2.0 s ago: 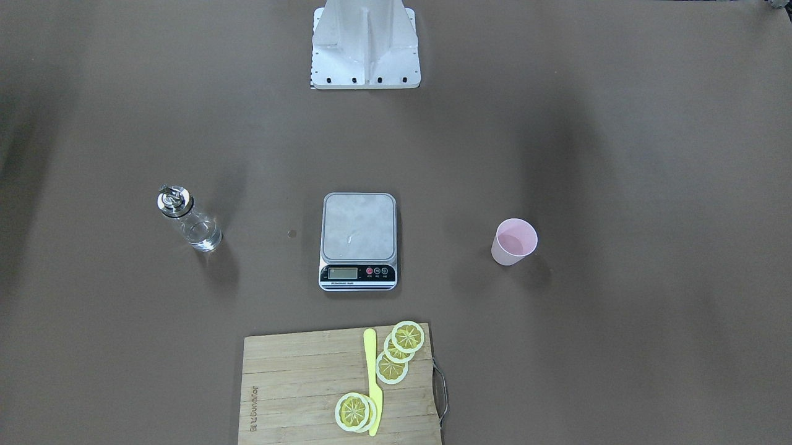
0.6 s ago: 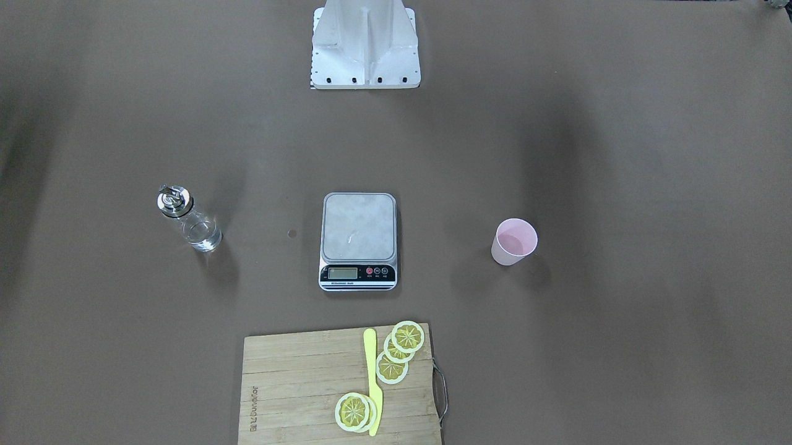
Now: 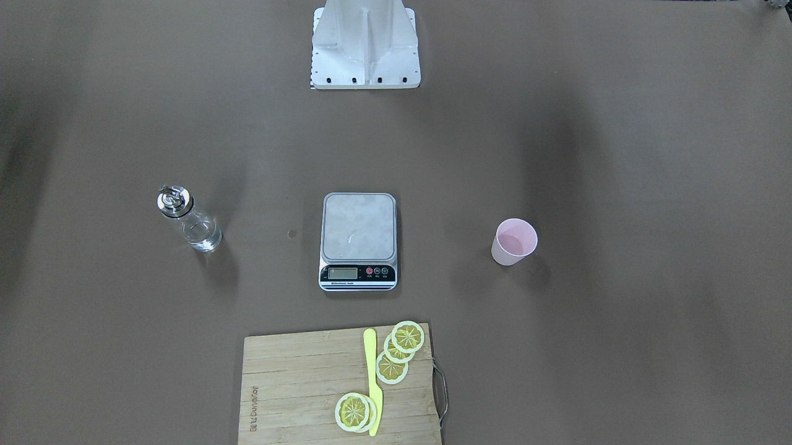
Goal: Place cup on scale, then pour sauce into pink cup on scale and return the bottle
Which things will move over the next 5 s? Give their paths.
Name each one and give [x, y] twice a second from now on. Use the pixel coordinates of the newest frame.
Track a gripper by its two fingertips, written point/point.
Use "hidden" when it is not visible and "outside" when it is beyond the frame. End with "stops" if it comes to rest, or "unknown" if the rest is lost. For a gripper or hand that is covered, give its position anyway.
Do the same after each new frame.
pink plastic cup: [514, 241] [514, 241] [514, 241] [514, 241] [514, 241] [514, 241] [514, 241] [513, 241] [511, 239] [505, 236] [479, 223]
robot's left gripper: outside outside outside outside/[762, 160] [665, 179]/[621, 186] [600, 211]/[559, 219] [563, 224]/[525, 232] [555, 231]/[519, 239] [539, 237]/[521, 241] [529, 232]/[528, 232] [506, 219]/[505, 219]

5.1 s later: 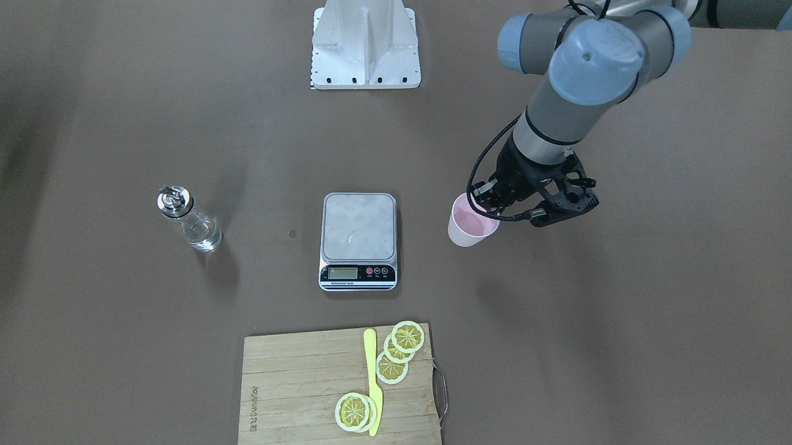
pink plastic cup: [473, 220] [397, 205] [369, 212] [357, 217] stops
robot's left gripper: [493, 214]/[492, 214] [416, 194]/[415, 194] [380, 207]/[379, 207] [375, 206]/[374, 206] [373, 205]/[372, 205] [379, 206]/[371, 208] [391, 196]/[354, 208] [404, 188]/[361, 202] [454, 180]/[409, 192] [506, 187]/[459, 199] [596, 188]/[549, 199]
robot's right gripper: outside outside outside outside outside outside outside outside outside outside [67, 162]/outside

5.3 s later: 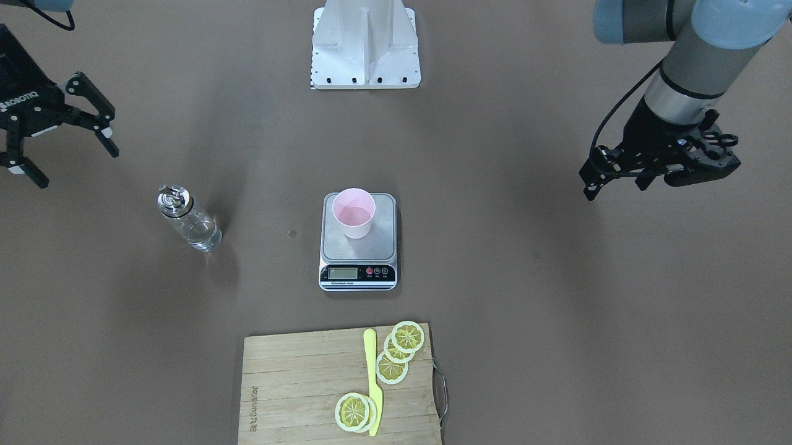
robot's left gripper: [639, 188]/[591, 196] [658, 185]/[609, 192] stops
robot's right gripper: [116, 156]/[51, 183] [131, 141]/[72, 162] [146, 138]/[90, 156] [174, 143]/[121, 160] [196, 164]/[146, 179] [204, 175]/[153, 190] [208, 195]/[158, 206] [209, 205]/[160, 217] [216, 211]/[168, 222] [215, 217]/[174, 227] [215, 218]/[174, 228]

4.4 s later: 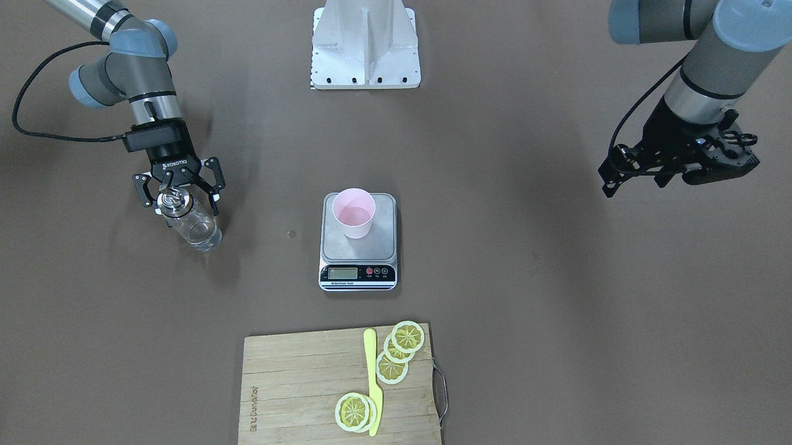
clear glass bottle with metal spout: [191, 220] [191, 220] [192, 220] [193, 224] [194, 229] [195, 234] [202, 236] [213, 236] [225, 235] [238, 234] [252, 232]
robot's left gripper: [656, 185]/[608, 193] [656, 185]/[608, 193] [656, 184]/[608, 193] [656, 184]/[607, 193] [656, 184]/[608, 193] [657, 184]/[609, 193] [658, 186]/[610, 195] [659, 189]/[611, 198] [665, 194]/[618, 204] [711, 211]/[659, 220] [733, 215]/[680, 224]
robot's right gripper: [215, 216]/[173, 226] [215, 218]/[174, 228] [213, 220]/[175, 229] [212, 221]/[179, 230] [211, 226]/[176, 234] [212, 238]/[174, 246] [217, 248]/[176, 253] [222, 251]/[184, 252] [232, 242]/[202, 238] [255, 236]/[234, 228] [254, 240]/[238, 231]

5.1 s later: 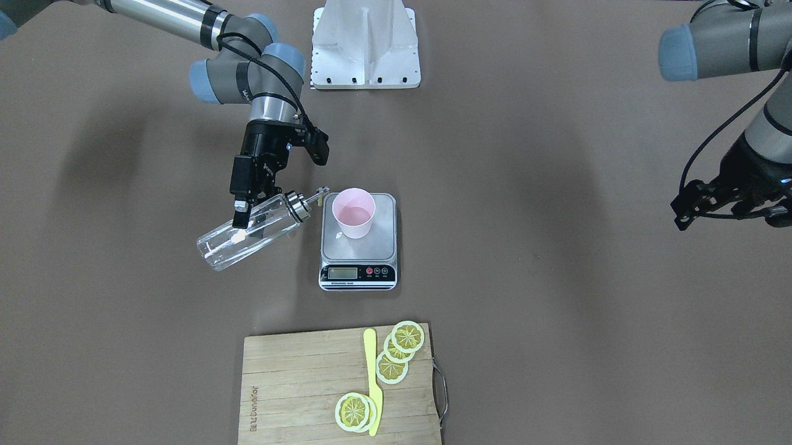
clear glass bottle with metal spout: [255, 231] [256, 231] [261, 232] [266, 232] [269, 231] [270, 231] [271, 230] [269, 232] [247, 245] [218, 252] [182, 252]
robot's left gripper: [734, 216]/[681, 225] [742, 220]/[688, 231] [747, 222]/[694, 233] [749, 225]/[695, 236] [749, 226]/[696, 236] [749, 226]/[697, 237] [749, 227]/[696, 237] [748, 228]/[694, 238] stops
robot's right gripper: [254, 241]/[239, 231] [252, 241]/[242, 231] [255, 240]/[247, 229] [258, 242]/[254, 231] [260, 240]/[260, 228] [264, 237]/[263, 224] [269, 237]/[260, 223] [272, 242]/[256, 230] [260, 252]/[236, 242] [228, 271]/[194, 265] [199, 264]/[156, 261]

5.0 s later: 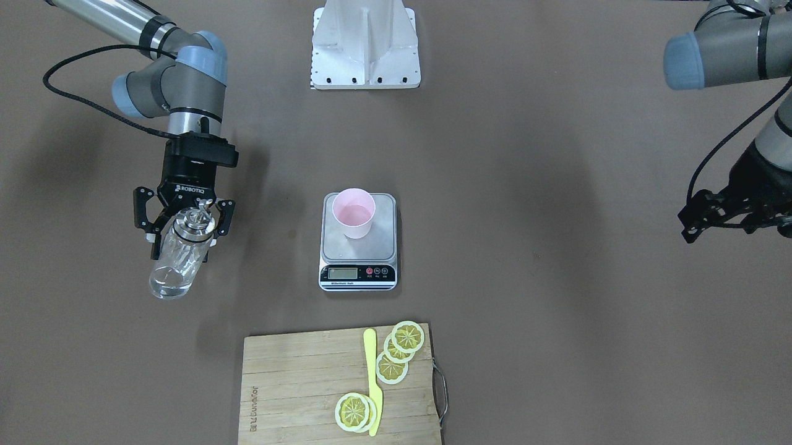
clear glass bottle with metal spout: [183, 252] [150, 259] [117, 265] [89, 271] [92, 274] [94, 278] [97, 281] stops
robot's right gripper: [200, 264]/[158, 262] [165, 264]/[120, 264] [125, 272]/[81, 274] [115, 275]/[74, 277] [120, 275]/[82, 277] [120, 277]/[82, 279] [121, 283]/[83, 285] [123, 285]/[86, 286] [125, 286]/[88, 288] [128, 286]/[87, 288] [134, 281]/[81, 284]

